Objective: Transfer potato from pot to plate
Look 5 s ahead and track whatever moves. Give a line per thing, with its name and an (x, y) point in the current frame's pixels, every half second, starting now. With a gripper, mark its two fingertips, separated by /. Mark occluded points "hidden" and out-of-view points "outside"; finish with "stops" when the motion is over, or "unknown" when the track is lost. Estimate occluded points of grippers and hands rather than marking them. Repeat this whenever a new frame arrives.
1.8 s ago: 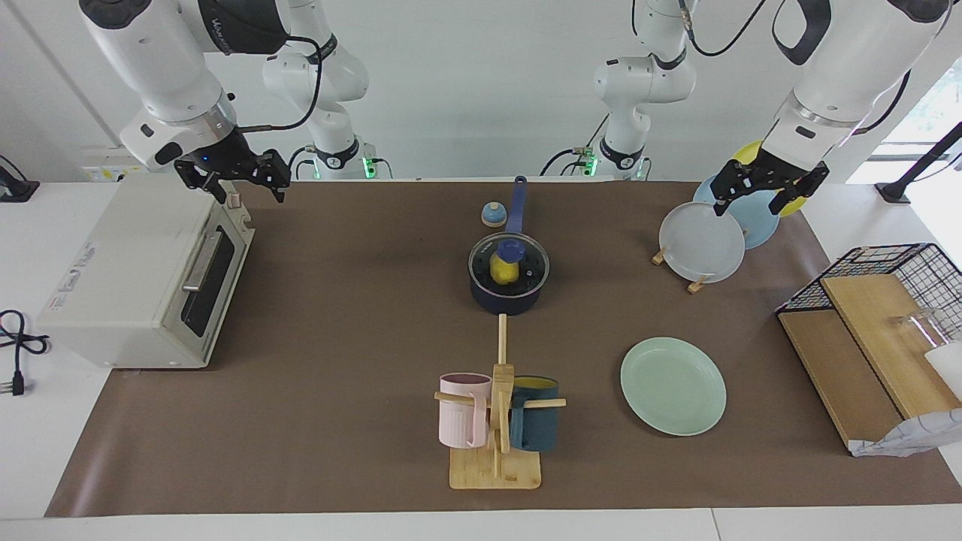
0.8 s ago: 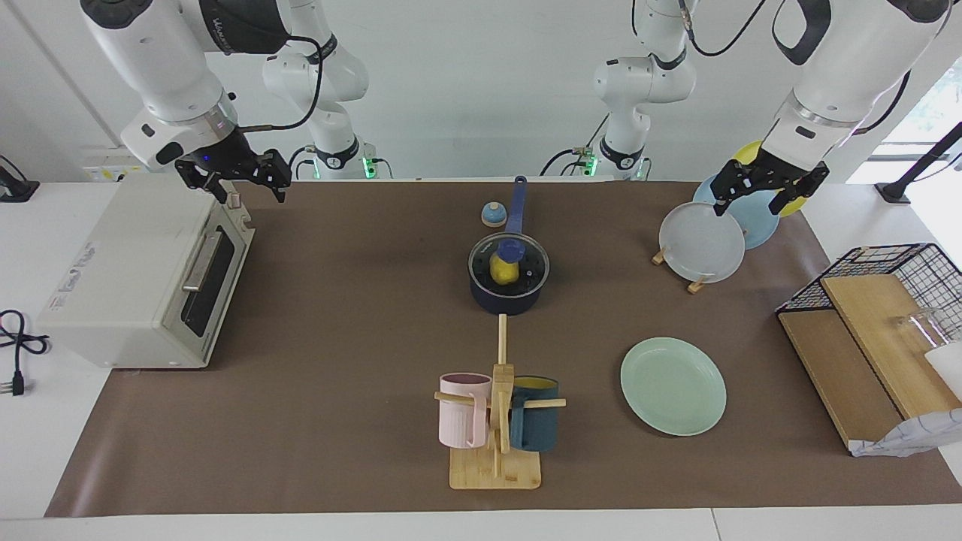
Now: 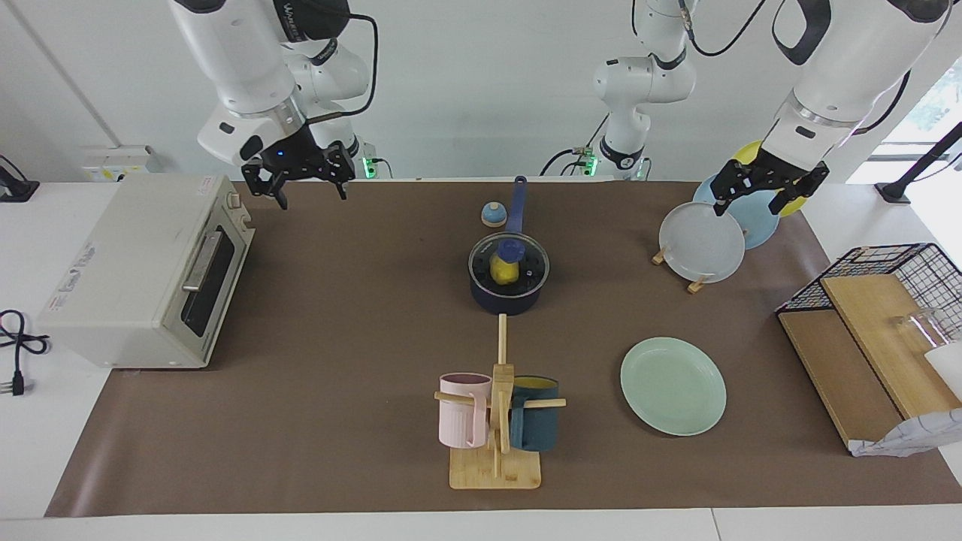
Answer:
glass lid with blue knob: (508, 264) (508, 264) (508, 264) (508, 264) (508, 264) (508, 264) (480, 273) (404, 298) (335, 322) (299, 333) (296, 331)
robot's left gripper: (723, 210)/(774, 207) (723, 210)/(774, 207) (723, 210)/(774, 207) (723, 210)/(774, 207) (723, 210)/(774, 207) (723, 210)/(774, 207) (723, 210)/(774, 207) (716, 209)/(767, 208) (646, 203)/(698, 207) (520, 222)/(564, 224) (493, 258)/(532, 259)
robot's right gripper: (293, 206)/(347, 197) (431, 222)/(480, 215) (500, 249)/(543, 243) (498, 262)/(538, 255) (495, 259)/(533, 252) (498, 260)/(525, 255) (493, 259)/(521, 254) (404, 284)/(436, 276) (302, 327)/(334, 317) (274, 333)/(304, 324) (278, 331)/(310, 320)

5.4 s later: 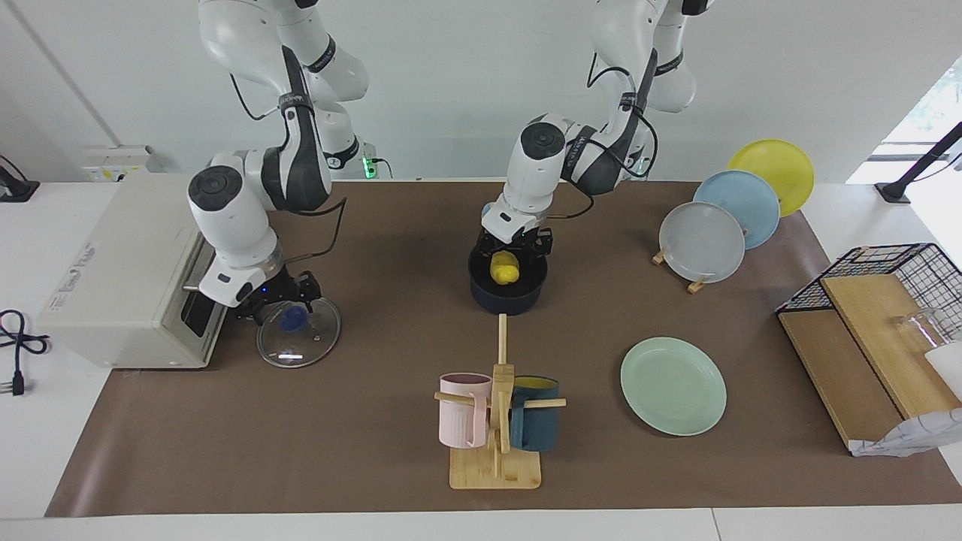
yellow potato: (505, 267) (505, 267) (504, 268) (502, 269) (503, 268) (506, 265) (588, 277) (678, 328) (672, 364) (667, 364) (661, 365)
robot's left gripper: (490, 263)/(529, 262) (487, 266)/(525, 264) (484, 265)/(521, 262) (487, 268)/(513, 266) (488, 268)/(513, 266) (496, 258)/(523, 254) (576, 271)/(606, 269) (672, 328)/(703, 328) (652, 362)/(681, 362) (649, 361)/(689, 362) (706, 312)/(754, 312)
robot's right gripper: (255, 308)/(304, 298) (228, 220)/(284, 215) (226, 217)/(281, 214) (222, 212)/(277, 212) (216, 211)/(271, 211) (219, 210)/(274, 210) (213, 211)/(268, 211) (212, 216)/(266, 217) (206, 210)/(261, 211) stops

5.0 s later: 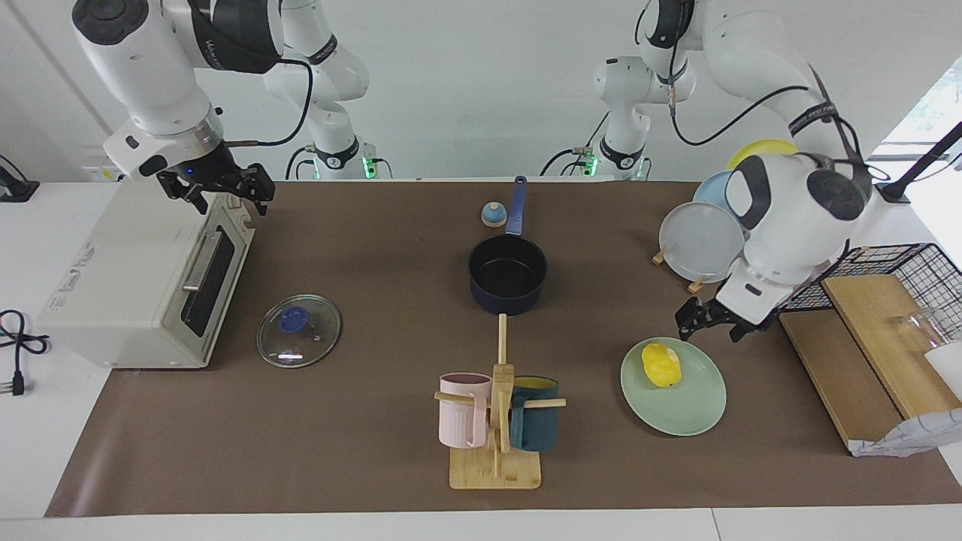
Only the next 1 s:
robot's left gripper: (700, 320)/(747, 320) (732, 210)/(784, 210) (717, 200)/(766, 199)

